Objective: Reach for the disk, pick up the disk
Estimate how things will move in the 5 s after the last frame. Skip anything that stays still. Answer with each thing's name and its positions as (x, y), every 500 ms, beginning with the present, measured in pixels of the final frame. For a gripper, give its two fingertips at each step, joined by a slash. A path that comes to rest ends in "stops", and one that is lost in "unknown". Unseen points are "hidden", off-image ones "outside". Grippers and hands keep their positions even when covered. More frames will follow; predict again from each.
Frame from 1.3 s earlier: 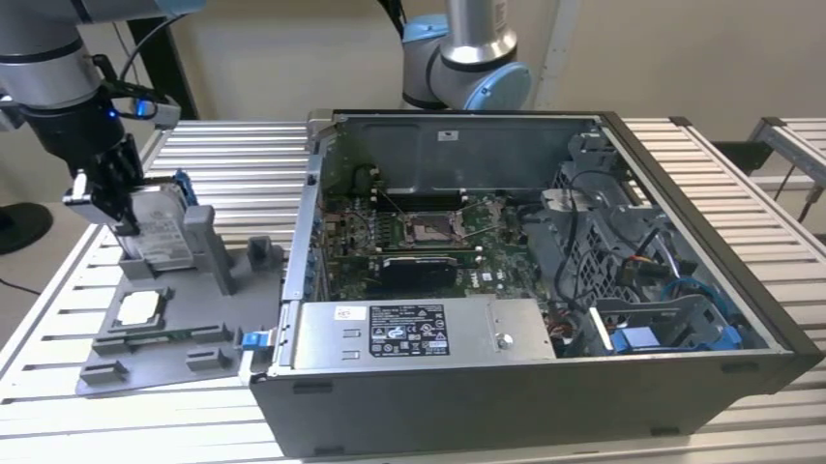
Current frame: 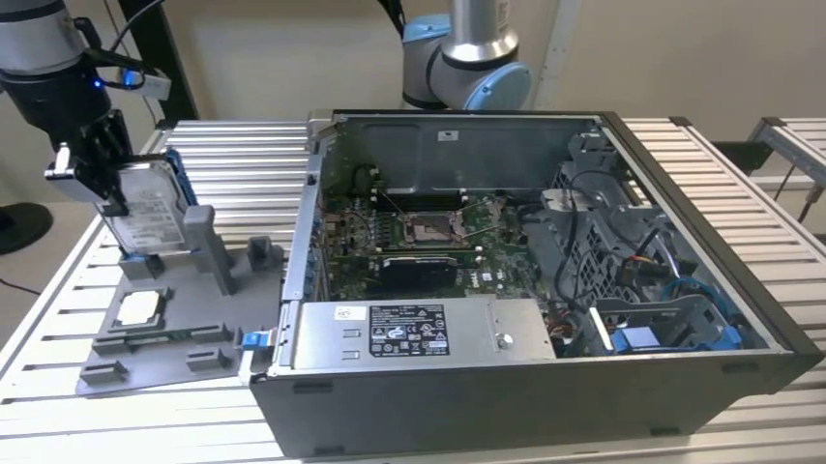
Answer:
hard disk in blue caddy: (152, 205) (150, 200) (147, 195) (145, 190) (142, 186) (140, 181) (138, 177) (137, 173) (135, 169) (134, 166) (132, 162)
gripper: (122, 205)/(122, 205) (120, 200)/(120, 200) (118, 196)/(118, 196) (115, 191)/(115, 191) (112, 185)/(112, 185) (109, 180)/(109, 180) (107, 175)/(107, 175) (105, 171)/(105, 171) (103, 168)/(103, 168) (101, 165)/(101, 165) (100, 161)/(100, 161)

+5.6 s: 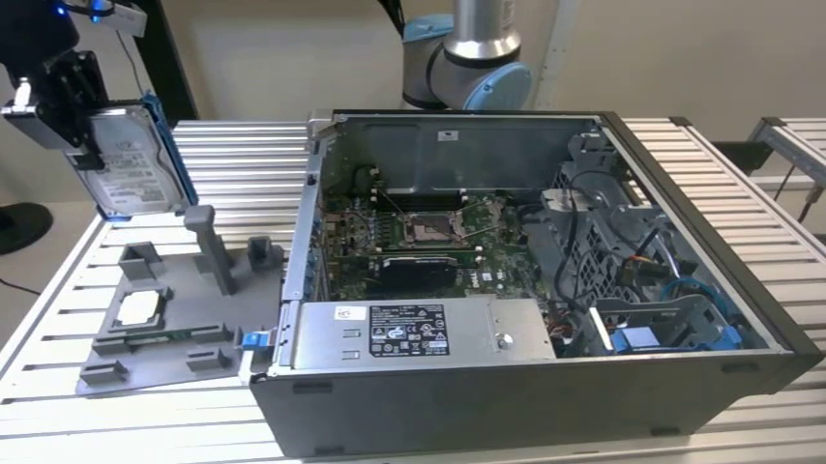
hard disk in blue caddy: (130, 159) (129, 155) (128, 152) (126, 150) (124, 146) (123, 142) (121, 138) (118, 133) (115, 128) (112, 121) (108, 115)
gripper: (98, 158)/(98, 158) (96, 155)/(96, 155) (94, 151)/(94, 151) (93, 148)/(93, 148) (91, 145)/(91, 145) (89, 142)/(89, 142) (87, 138)/(87, 138) (83, 131)/(83, 131) (81, 124)/(81, 124) (79, 119)/(79, 119) (76, 114)/(76, 114)

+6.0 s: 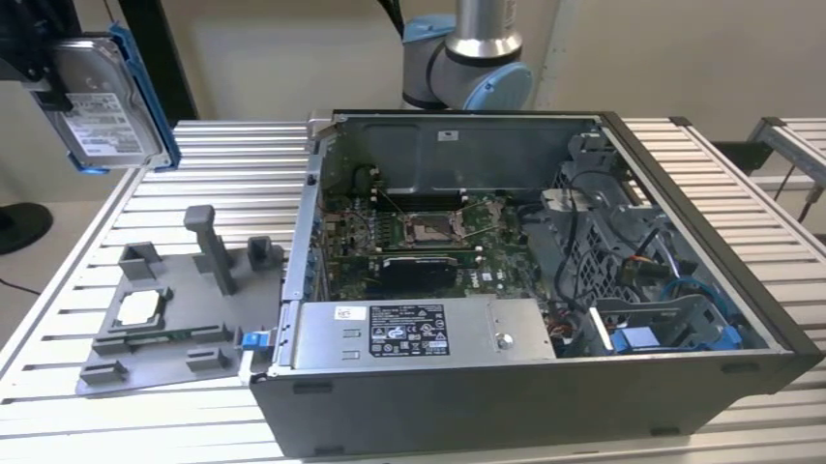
hard disk in blue caddy: (102, 102) (96, 90) (90, 79) (85, 69) (82, 63) (81, 61) (90, 61) (100, 61) (111, 61) (125, 60) (142, 60)
gripper: (66, 96)/(66, 96) (60, 85)/(60, 85) (54, 73)/(54, 73) (48, 64)/(48, 64) (44, 56)/(44, 56) (45, 55)/(45, 55) (46, 55)/(46, 55) (55, 54)/(55, 54) (73, 54)/(73, 54) (91, 54)/(91, 54) (110, 54)/(110, 54)

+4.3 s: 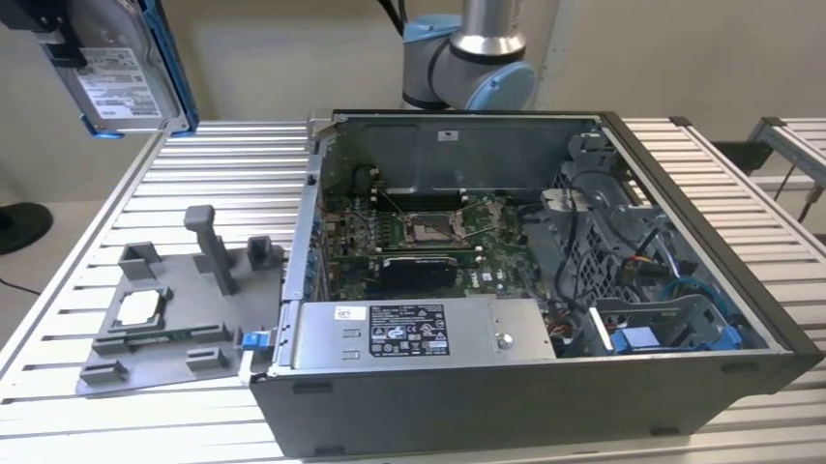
hard disk in blue caddy: (117, 61) (135, 60) (153, 60) (170, 60) (188, 59) (205, 59) (221, 59) (240, 59) (257, 59) (274, 59) (291, 59)
gripper: (84, 54)/(84, 54) (102, 54)/(102, 54) (121, 54)/(121, 54) (140, 54)/(140, 54) (159, 54)/(159, 54) (177, 54)/(177, 54) (196, 54)/(196, 54) (215, 54)/(215, 54) (235, 54)/(235, 54) (253, 54)/(253, 54) (272, 54)/(272, 54)

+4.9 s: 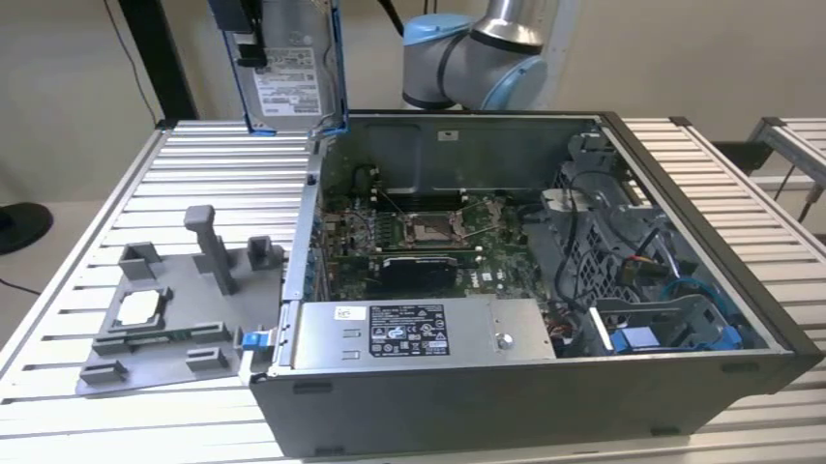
hard disk in blue caddy: (288, 59) (304, 59) (321, 59) (337, 59) (354, 59) (371, 59) (388, 59) (405, 59) (423, 59) (441, 59) (458, 59)
gripper: (268, 54)/(268, 54) (286, 54)/(286, 54) (303, 54)/(303, 54) (320, 54)/(320, 54) (337, 54)/(337, 54) (355, 54)/(355, 54) (371, 54)/(371, 54) (389, 54)/(389, 54) (407, 54)/(407, 54) (425, 54)/(425, 54) (443, 54)/(443, 54)

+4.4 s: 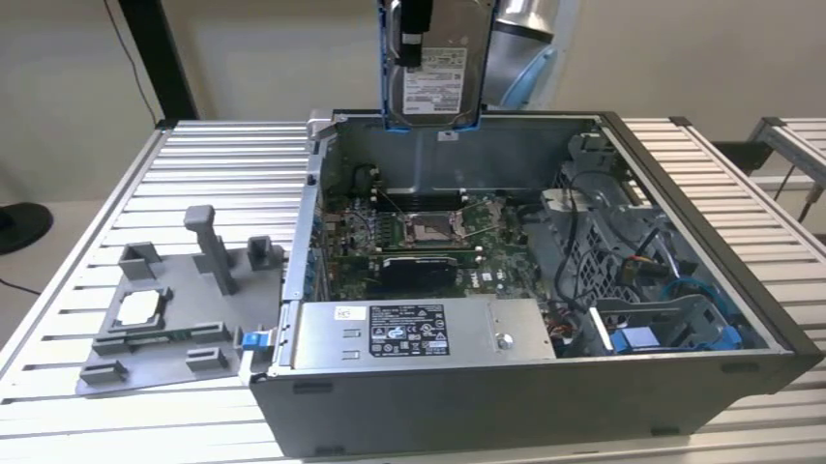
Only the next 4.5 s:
hard disk in blue caddy: (438, 59) (455, 59) (472, 59) (490, 59) (508, 59) (526, 59) (543, 59) (559, 59) (570, 59) (577, 59)
gripper: (421, 54)/(421, 54) (440, 54)/(440, 54) (458, 54)/(458, 54) (477, 54)/(477, 54) (495, 54)/(495, 54) (513, 54)/(513, 54) (529, 54)/(529, 54) (545, 54)/(545, 54) (557, 54)/(557, 54) (560, 54)/(560, 54)

